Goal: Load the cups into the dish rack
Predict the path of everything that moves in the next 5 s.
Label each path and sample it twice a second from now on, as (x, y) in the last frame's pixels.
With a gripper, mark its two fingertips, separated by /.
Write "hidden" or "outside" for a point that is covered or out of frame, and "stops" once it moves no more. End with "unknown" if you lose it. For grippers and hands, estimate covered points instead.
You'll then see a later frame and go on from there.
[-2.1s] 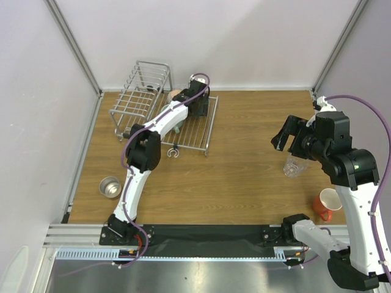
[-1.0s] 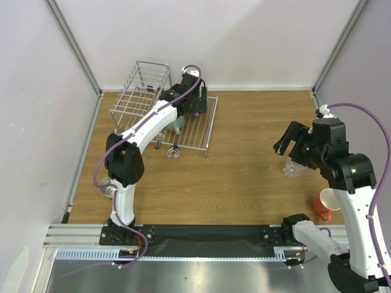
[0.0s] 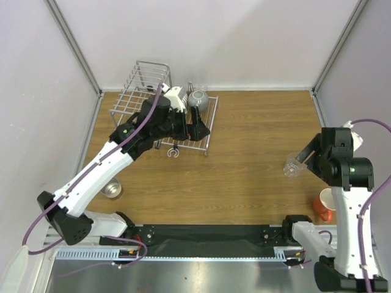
orange mug: (327, 203) (327, 203) (327, 203) (327, 203) (327, 203) (327, 203) (340, 171) (300, 122) (256, 102) (241, 106) (232, 108)
robot's left gripper: (190, 130)/(209, 132) (188, 147)/(203, 156) (192, 152)/(207, 167) (185, 151)/(201, 165) (181, 148)/(197, 160) (183, 148)/(200, 159) (186, 147)/(203, 156) (193, 142)/(208, 149) (211, 137)/(219, 140) (224, 131)/(234, 134) (230, 127)/(236, 128)
robot's right gripper: (303, 159)/(321, 173) (319, 177)/(332, 192) (322, 179)/(334, 193) (318, 183)/(329, 196) (317, 188)/(323, 198) (320, 192)/(321, 193) (339, 161)/(340, 163) (319, 103)/(319, 104) (263, 89)/(263, 91) (246, 90)/(245, 92) (238, 95)/(237, 97)

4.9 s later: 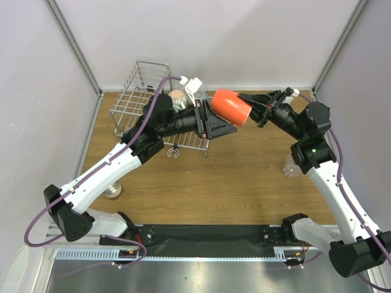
orange mug: (231, 108) (222, 107) (205, 106) (197, 108) (196, 113) (195, 115) (194, 118) (196, 123) (196, 121) stops
robot's left gripper: (229, 127)/(237, 129) (227, 128)/(229, 128) (193, 123)/(196, 124) (192, 123)/(194, 124) (188, 123)/(190, 123) (185, 127)/(187, 127) (181, 127)/(183, 127) (184, 135)/(186, 135) (180, 129)/(194, 132) (178, 128)/(191, 130) (168, 125)/(179, 125)
robot's right gripper: (239, 95)/(238, 97) (240, 92)/(234, 104) (251, 123)/(256, 140) (256, 136)/(266, 150) (267, 131)/(277, 146) stops

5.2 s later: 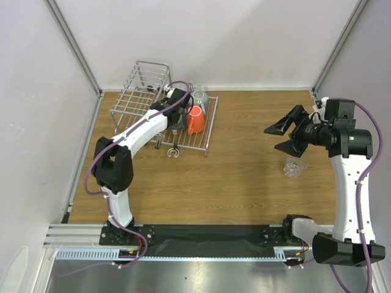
pale green mug: (172, 117) (172, 117) (171, 117) (170, 116) (169, 116) (166, 114) (164, 113) stops
robot's left gripper: (167, 127)/(178, 127) (172, 131)/(176, 131) (170, 131)/(173, 130) (166, 129)/(169, 128) (161, 127)/(167, 126) (158, 129)/(170, 127) (162, 127)/(176, 125) (175, 130)/(193, 131) (184, 133)/(199, 136) (188, 131)/(194, 132) (187, 130)/(188, 130)

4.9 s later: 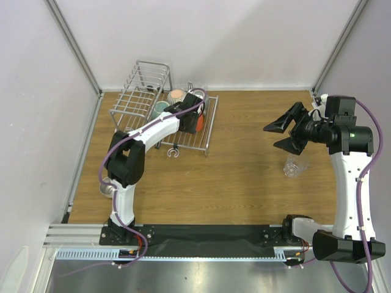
orange mug: (195, 120) (184, 118) (176, 118) stops
clear glass: (296, 165) (296, 165) (296, 165) (296, 165) (296, 165) (294, 165) (289, 158) (260, 126) (225, 109) (214, 109) (210, 113)
robot's left gripper: (188, 130)/(190, 130) (177, 129)/(179, 129) (172, 125)/(178, 126) (166, 126)/(184, 128) (179, 121)/(199, 122) (183, 129)/(202, 128) (187, 129)/(203, 127) (196, 125)/(207, 119) (203, 124)/(210, 111) (205, 120)/(208, 106) (207, 118)/(209, 103)
robot's right gripper: (265, 129)/(275, 143) (265, 128)/(275, 143) (266, 130)/(275, 145) (268, 131)/(277, 145) (285, 137)/(299, 151) (284, 149)/(297, 159) (286, 157)/(286, 157) (255, 111)/(255, 111) (226, 105)/(226, 105) (218, 105)/(218, 105) (216, 109)/(216, 109)

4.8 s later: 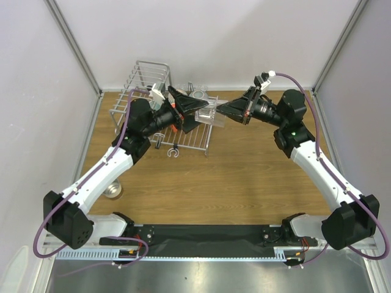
clear glass: (211, 113) (210, 113) (205, 111) (196, 112) (191, 121) (191, 123) (192, 121) stops
robot's left gripper: (205, 118)/(208, 103) (208, 117)/(209, 106) (205, 121)/(210, 111) (184, 108)/(198, 107) (182, 118)/(197, 120) (184, 122)/(199, 126) (187, 117)/(201, 120) (186, 117)/(200, 120) (185, 114)/(203, 118) (187, 105)/(208, 106) (139, 141)/(160, 138)
robot's right gripper: (217, 108)/(217, 108) (216, 109)/(216, 109) (220, 108)/(223, 119) (262, 120)/(269, 132) (269, 122)/(277, 134) (270, 127)/(279, 139) (270, 128)/(279, 140) (270, 128)/(279, 140) (270, 129)/(278, 141) (268, 126)/(276, 138) (251, 133)/(259, 142)

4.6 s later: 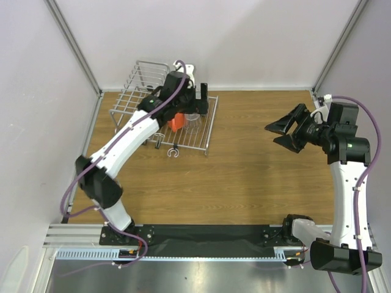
cream and brown metal cup: hidden (111, 187) (111, 187) (111, 187) (118, 184) (153, 160) (188, 125) (203, 113) (208, 111) (213, 112) (209, 112)
robot's left gripper: (185, 105)/(207, 106) (131, 150)/(151, 146) (108, 179)/(124, 169) (112, 187)/(123, 178) (123, 182)/(123, 182) (159, 151)/(159, 151) (186, 120)/(186, 120) (197, 106)/(197, 106) (203, 108)/(203, 108) (208, 107)/(208, 107) (202, 119)/(191, 105)
robot's right gripper: (266, 127)/(274, 139) (248, 134)/(257, 142) (242, 135)/(251, 143) (242, 133)/(251, 142) (242, 130)/(251, 138) (221, 132)/(230, 139) (209, 112)/(217, 119) (209, 101)/(218, 107) (212, 102)/(224, 109) (211, 104)/(221, 110) (208, 103)/(218, 109)

